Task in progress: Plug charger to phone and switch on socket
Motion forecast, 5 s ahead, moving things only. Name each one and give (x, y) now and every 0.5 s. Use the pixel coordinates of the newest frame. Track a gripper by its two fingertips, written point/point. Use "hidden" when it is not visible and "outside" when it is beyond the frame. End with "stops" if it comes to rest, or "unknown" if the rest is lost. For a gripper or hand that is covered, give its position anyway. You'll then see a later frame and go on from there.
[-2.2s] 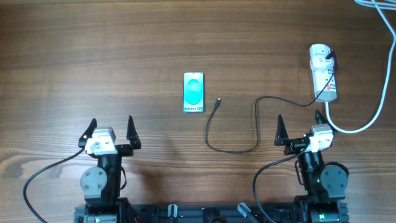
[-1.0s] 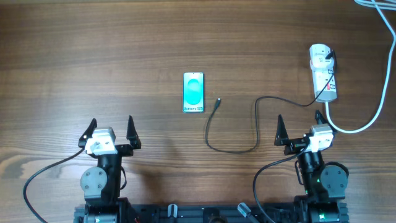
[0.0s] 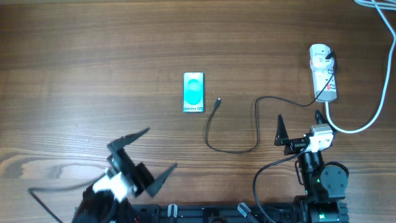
robot's left gripper: (149, 129)/(175, 163) (146, 121)/(170, 154) (135, 104)/(161, 124) (164, 74)/(181, 76) (171, 80)/(204, 76) (176, 70)/(209, 65) (182, 83)/(212, 81) (184, 82)/(214, 81) (183, 90)/(211, 88) (187, 95)/(215, 93) (181, 90)/(208, 89)

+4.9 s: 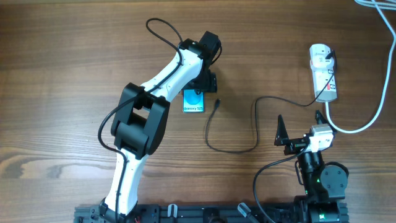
robot's left gripper: (181, 90)/(208, 90) (180, 90)/(207, 88) (185, 92)/(212, 91) (182, 92)/(209, 90) (186, 96)/(213, 94) stops

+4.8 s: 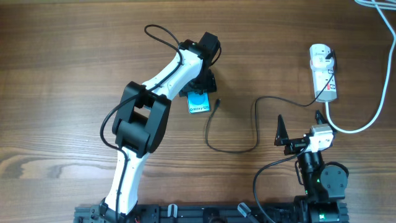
blue-screen Galaxy phone: (197, 93) (200, 94) (200, 94) (200, 94) (200, 94) (200, 94) (200, 94) (200, 94) (200, 94) (201, 96) (202, 100)
robot's left gripper: (188, 95)/(209, 92) (191, 94)/(212, 90) (189, 88)/(218, 82) (187, 88)/(215, 82) (187, 93)/(214, 88) (188, 92)/(214, 87) (187, 94)/(214, 90) (188, 94)/(215, 91) (191, 93)/(212, 91) (192, 93)/(212, 91) (195, 99)/(215, 94)

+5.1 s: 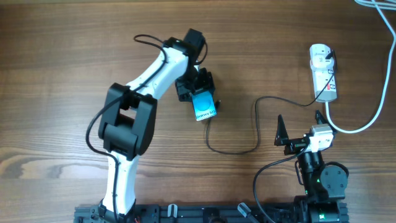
blue-screen Galaxy phone: (202, 101) (213, 89) (205, 69) (199, 66) (193, 64) (195, 65) (197, 66) stops
robot's left gripper: (194, 100)/(214, 94) (209, 95)/(221, 78) (204, 76)/(206, 54) (192, 71)/(193, 49) (193, 72)/(193, 51) (198, 74)/(199, 53) stops
robot's right gripper: (280, 116)/(315, 111) (280, 116)/(315, 111) (280, 116)/(315, 111) (266, 122)/(286, 115) (281, 110)/(304, 100) (255, 92)/(274, 86) (242, 100)/(278, 101) (281, 80)/(317, 90) (300, 79)/(334, 92) (297, 51)/(328, 68) (297, 47)/(328, 65)

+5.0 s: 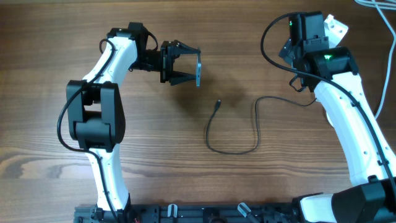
robot's right gripper: (297, 47)/(328, 65) (297, 47)/(328, 65) (297, 47)/(328, 65) (297, 47)/(328, 65) (248, 51)/(277, 58) (207, 76)/(234, 68) (185, 87)/(218, 82) (189, 79)/(214, 79) (187, 73)/(205, 73) (189, 70)/(204, 70) (192, 69)/(202, 69)

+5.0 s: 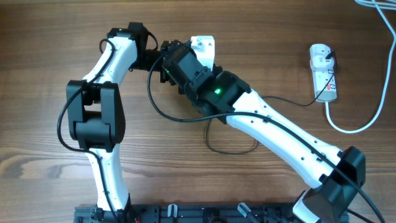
blue-screen Galaxy phone: hidden hidden hidden (200, 64) (200, 63) (200, 64) hidden hidden hidden (191, 65) (168, 58)
robot's left gripper: (198, 75)/(199, 53) (198, 75)/(199, 53) (197, 78)/(198, 47) (197, 76)/(198, 48) (197, 68)/(198, 56) (197, 69)/(198, 55) (197, 67)/(198, 58) (197, 65)/(198, 60) (198, 64)/(198, 64) (195, 65)/(195, 64) (166, 53)/(166, 52)
robot's right gripper: (192, 69)/(202, 69) (196, 69)/(199, 69) (198, 69)/(199, 69) (203, 65)/(204, 65) (205, 64)/(205, 65) (199, 66)/(200, 67) (198, 67)/(198, 68) (196, 68)/(197, 69) (195, 54)/(198, 81) (225, 36)/(256, 58) (214, 87)/(247, 87)

